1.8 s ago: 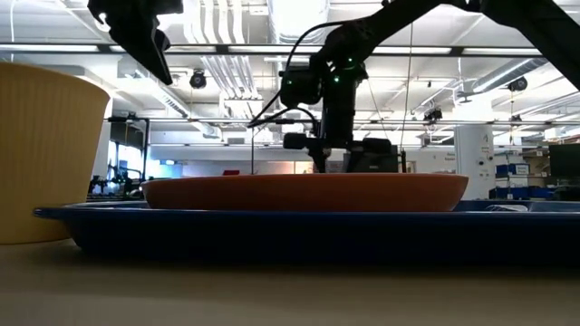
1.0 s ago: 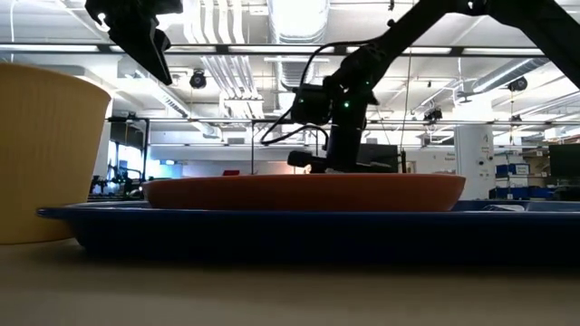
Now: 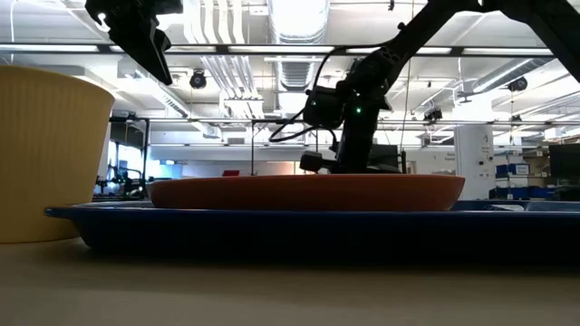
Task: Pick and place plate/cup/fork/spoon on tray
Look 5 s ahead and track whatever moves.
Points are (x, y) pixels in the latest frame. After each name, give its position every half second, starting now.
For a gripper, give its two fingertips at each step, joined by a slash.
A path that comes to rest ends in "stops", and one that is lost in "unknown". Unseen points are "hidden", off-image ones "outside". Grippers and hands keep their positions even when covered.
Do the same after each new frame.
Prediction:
metal spoon: hidden (367, 112) (459, 107) (558, 134) (573, 176) (572, 200) (569, 204) stops
robot's left gripper: (169, 81)/(165, 78) (176, 78)/(172, 74) (177, 78)/(173, 74) (177, 78)/(173, 74) (177, 78)/(174, 74) (177, 78)/(174, 74) (177, 78)/(174, 74) (177, 78)/(174, 74) (143, 88)/(135, 76) (129, 89)/(122, 71) (97, 122)/(85, 99)
robot's right gripper: (347, 213)/(348, 213) (354, 126)/(355, 126) (423, 101)/(424, 102) outside outside outside outside outside (487, 79)/(504, 83) (486, 65)/(499, 68) (487, 66)/(496, 68)

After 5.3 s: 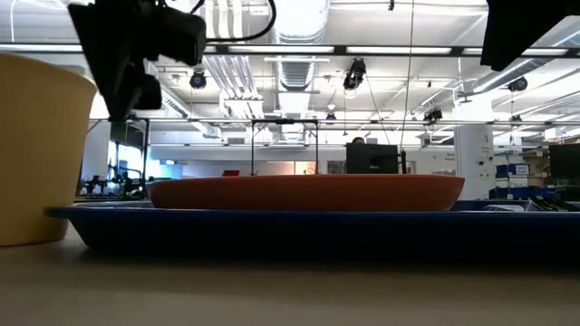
orange plate: (306, 194) (306, 194) (306, 194) (306, 194) (306, 194) (306, 194) (306, 194) (326, 194) (358, 195) (364, 195) (364, 195)
yellow cup: (15, 149) (16, 149) (16, 149) (27, 148) (141, 88) (194, 70) (199, 74) (208, 92) (221, 123) (235, 142) (243, 153)
robot's left gripper: (115, 115)/(107, 92) (82, 88)/(72, 59) (74, 114)/(61, 90) (49, 159)/(35, 145) (131, 86)/(131, 86) (198, 74)/(198, 74) (197, 74)/(197, 74) (198, 74)/(198, 74) (218, 110)/(218, 110) (230, 151)/(230, 151) (241, 149)/(241, 149)
robot's right gripper: (487, 66)/(496, 68) (487, 65)/(496, 67) (487, 65)/(496, 67) (487, 66)/(496, 67) (487, 66)/(496, 67) (426, 74)/(430, 78) (403, 201)/(403, 202) (475, 195)/(476, 195) (395, 40)/(395, 41) (390, 7)/(390, 8) (386, 24)/(387, 25)

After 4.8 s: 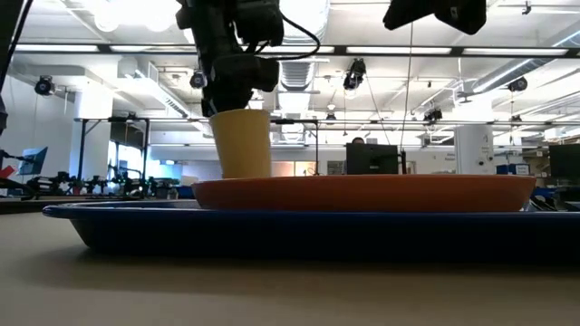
yellow cup: (243, 152) (241, 157) (242, 159) (244, 163) (246, 171) stops
robot's left gripper: (241, 147)/(241, 147) (237, 155)/(237, 155) (243, 153)/(243, 153) (243, 152)/(243, 152) (252, 142)/(253, 138) (270, 37)/(273, 30) (243, 16)/(244, 9) (235, 20)/(236, 13) stops
robot's right gripper: (387, 23)/(387, 24) (385, 20)/(386, 21) (385, 19)/(385, 20) (385, 16)/(386, 17) (385, 16)/(386, 17) (488, 76)/(489, 76) (511, 149)/(517, 149) (497, 164)/(519, 166) (504, 187)/(527, 192) (495, 204)/(517, 212) (479, 200)/(501, 207)

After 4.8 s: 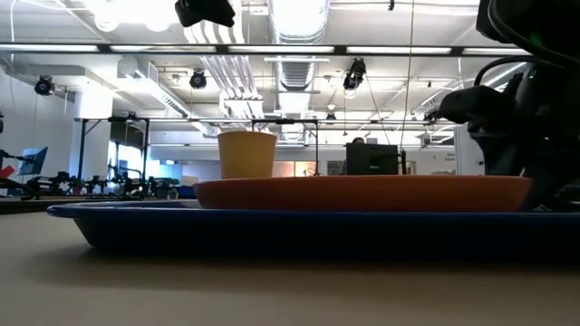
fork with wooden handle: hidden hidden hidden hidden hidden hidden (520, 177) (522, 195) (524, 208) stops
robot's right gripper: (490, 203)/(512, 210) (456, 189)/(476, 198) (456, 188)/(475, 197) (453, 195)/(472, 203) (443, 198)/(461, 207) (448, 200)/(449, 201) (451, 167)/(451, 167) (490, 184)/(491, 184) (490, 160)/(491, 159) (536, 163)/(537, 162) outside

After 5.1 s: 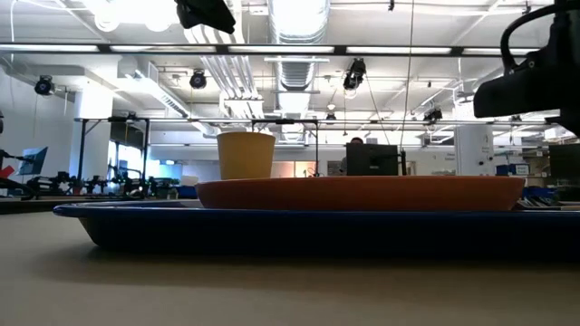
robot's left gripper: (233, 30)/(233, 24) (233, 30)/(233, 24) (233, 30)/(233, 24) (233, 29)/(234, 23) (233, 29)/(234, 24) (234, 29)/(234, 23) (234, 29)/(234, 23) (233, 29)/(234, 23) (231, 32)/(231, 27) (201, 75)/(202, 75) (191, 79)/(191, 79)
robot's right gripper: outside outside outside (505, 176)/(506, 176) (473, 188)/(474, 189) (469, 199)/(470, 200) (470, 214)/(471, 214) (502, 212)/(503, 212) (492, 176)/(493, 177) (480, 131)/(481, 131) (395, 150)/(396, 150)

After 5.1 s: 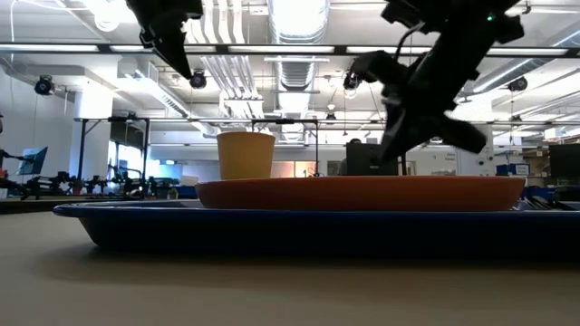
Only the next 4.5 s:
orange plate: (361, 195) (361, 195) (361, 195) (361, 195) (363, 195) (381, 196) (397, 196) stops
robot's left gripper: (189, 77)/(189, 77) (188, 70)/(188, 70) (188, 70)/(188, 70) (188, 70)/(188, 70) (189, 69)/(189, 69) (191, 68)/(191, 68) (192, 69)/(192, 69) (194, 77)/(194, 77) (192, 79)/(193, 79) (186, 64)/(186, 64)
robot's right gripper: (381, 155)/(382, 155) (373, 200)/(374, 200) (406, 191)/(407, 191) (422, 176)/(423, 176) (418, 191)/(419, 192) (463, 204)/(464, 204) (390, 131)/(391, 132) (347, 81)/(348, 81) (428, 133)/(429, 133) (389, 185)/(390, 185)

